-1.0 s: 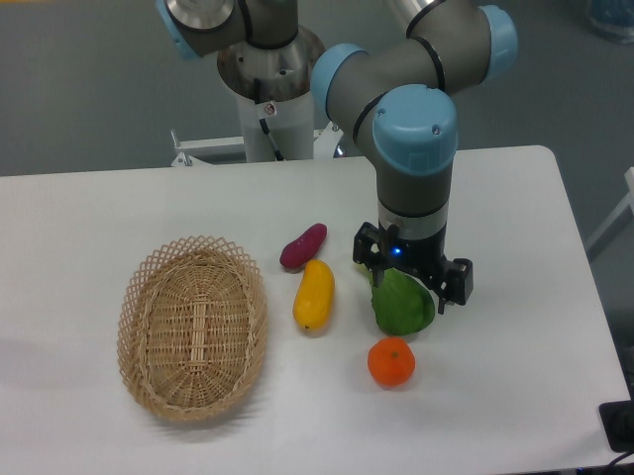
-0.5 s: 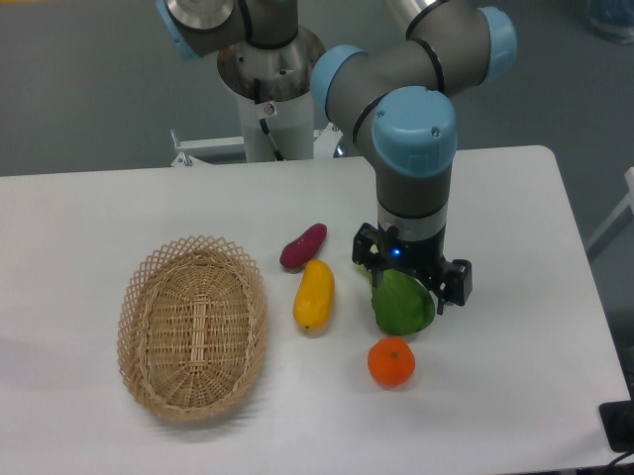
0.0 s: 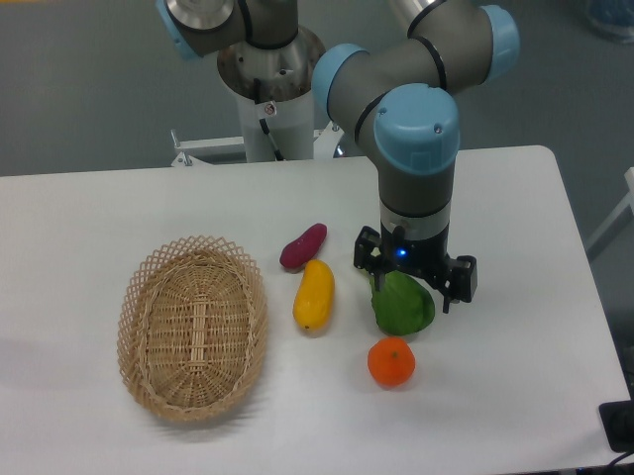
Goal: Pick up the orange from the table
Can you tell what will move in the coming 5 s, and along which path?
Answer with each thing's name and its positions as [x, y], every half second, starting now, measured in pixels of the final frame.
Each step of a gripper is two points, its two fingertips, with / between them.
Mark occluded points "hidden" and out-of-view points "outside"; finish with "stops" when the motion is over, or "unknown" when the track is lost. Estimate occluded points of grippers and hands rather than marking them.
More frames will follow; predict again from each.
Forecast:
orange: [391, 362] [391, 362] [391, 362] [391, 362] [391, 362] [391, 362] [392, 362] [393, 351] [378, 331] [350, 325] [332, 325]
gripper: [443, 308]/[381, 286] [450, 302]/[389, 301] [420, 328]/[366, 333] [422, 347]/[369, 351] [418, 356]/[364, 359] [417, 362]/[365, 365] [412, 363]/[370, 366] [413, 354]/[371, 356] [418, 329]/[369, 325] [367, 335]/[316, 322] [344, 334]/[295, 319]

